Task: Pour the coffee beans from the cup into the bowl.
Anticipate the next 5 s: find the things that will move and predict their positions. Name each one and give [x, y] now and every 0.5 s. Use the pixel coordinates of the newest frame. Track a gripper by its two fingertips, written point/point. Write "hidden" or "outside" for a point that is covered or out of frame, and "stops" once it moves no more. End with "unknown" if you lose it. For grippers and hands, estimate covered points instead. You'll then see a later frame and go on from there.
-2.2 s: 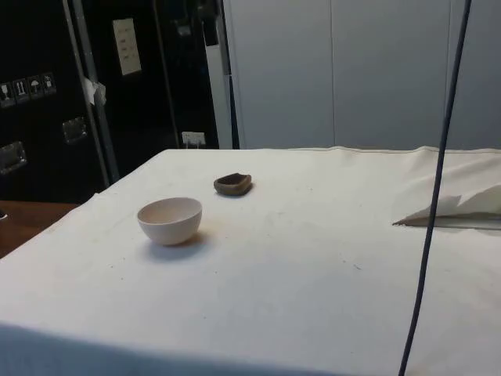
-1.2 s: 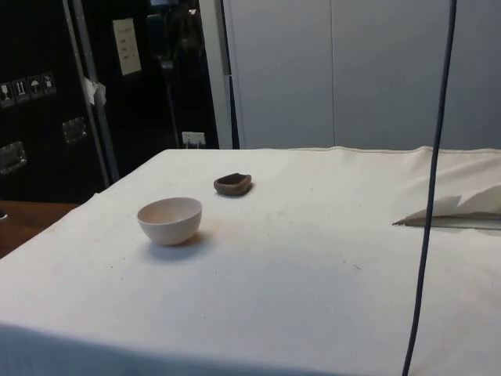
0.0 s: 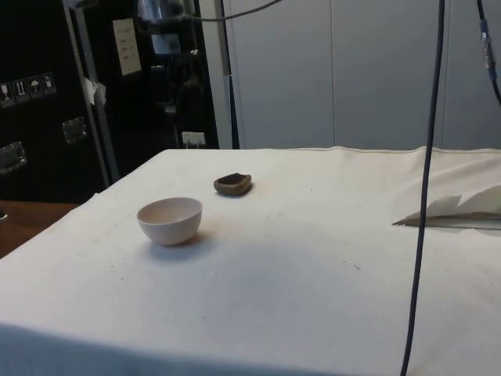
robot gripper: [174, 134]/[199, 112] [185, 145]/[208, 123] [193, 153]/[214, 132] [201, 161]/[221, 142] [206, 172]/[224, 152] [205, 179]/[224, 158] [208, 181]/[226, 161] [211, 186]/[229, 165] [214, 190]/[232, 168] [216, 191]/[235, 171] [216, 195]/[236, 175]

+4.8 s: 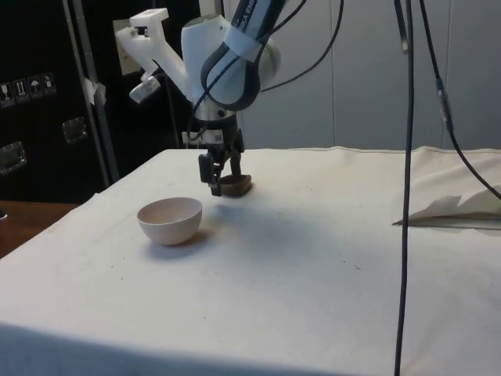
brown wooden cup: [233, 184] [233, 184] [233, 184] [233, 184] [231, 185] [230, 185] [223, 170] [214, 157] [203, 152] [193, 145] [180, 143]
robot gripper: [217, 194]/[236, 174] [215, 197]/[235, 177] [213, 200]/[233, 179] [217, 200]/[233, 181] [224, 196]/[229, 187] [225, 194]/[228, 188] [217, 179]/[220, 172] [207, 164]/[211, 158] [194, 158]/[198, 152] [182, 151]/[186, 145] [168, 149]/[173, 143]

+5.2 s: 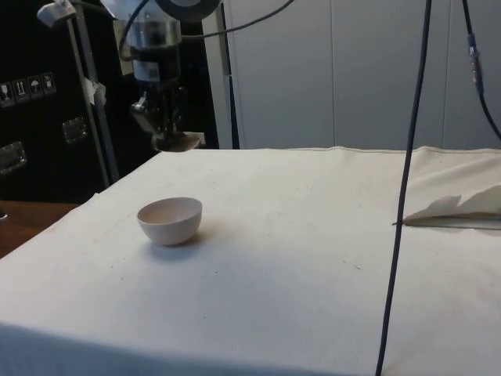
brown wooden cup: [175, 142] [163, 145] [154, 151] [146, 159] [139, 165] [138, 164] [141, 161] [142, 164] [143, 167] [145, 168] [148, 166]
robot gripper: [163, 148]/[168, 142] [148, 151]/[153, 145] [137, 158]/[144, 151] [127, 165]/[134, 159] [120, 170]/[127, 164] [118, 167]/[125, 162] [121, 161]/[128, 157] [122, 162]/[129, 158] [124, 164]/[132, 159] [129, 163]/[136, 159] [135, 160]/[141, 157]

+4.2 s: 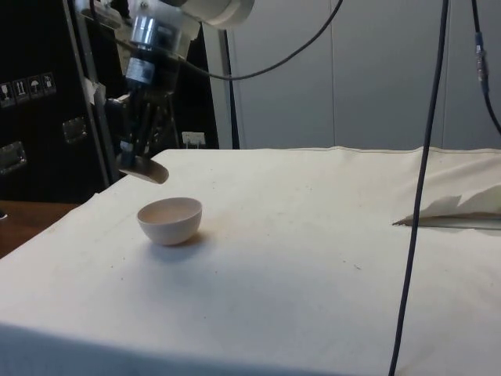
brown wooden cup: [143, 168] [146, 167] [149, 166] [153, 168] [153, 172] [153, 171] [152, 166] [150, 161] [149, 156] [148, 149] [149, 141]
robot gripper: [126, 164]/[133, 160] [132, 162]/[138, 158] [137, 159]/[144, 156] [142, 160]/[148, 157] [143, 162]/[150, 160] [144, 159]/[150, 158] [144, 151]/[150, 151] [142, 143]/[148, 145] [141, 134]/[147, 138] [142, 125]/[148, 130] [144, 116]/[150, 122]

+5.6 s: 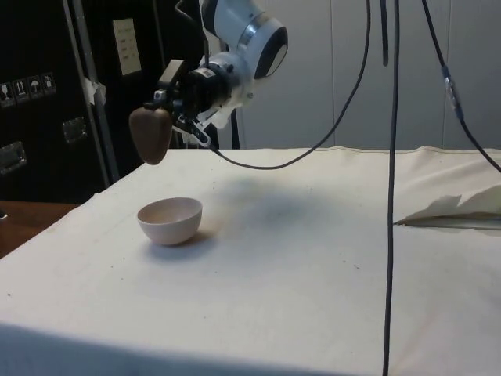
brown wooden cup: [150, 135] [148, 135] [150, 135] [151, 135] [152, 136] [152, 137] [153, 140] [155, 139] [160, 140] [165, 145] [170, 150]
robot gripper: [146, 107]/[152, 114] [145, 106]/[150, 114] [147, 106]/[152, 114] [149, 106]/[154, 114] [149, 107]/[154, 114] [150, 108]/[155, 116] [151, 111]/[155, 119] [153, 111]/[158, 118] [157, 114]/[162, 120] [162, 121]/[166, 126] [167, 127]/[171, 132]

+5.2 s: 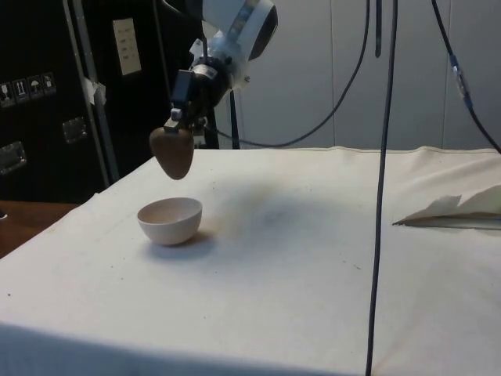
brown wooden cup: [172, 152] [179, 159] [185, 166] [191, 171] [198, 175] [204, 178] [209, 180] [214, 181] [219, 181] [224, 180] [225, 179]
robot gripper: [169, 130]/[173, 135] [176, 140]/[180, 143] [183, 150]/[186, 152] [190, 157]/[192, 158] [197, 163]/[198, 162] [203, 167]/[205, 166] [209, 172]/[210, 169] [215, 174]/[215, 171] [220, 176]/[220, 172] [225, 176]/[225, 172] [227, 176]/[227, 172]

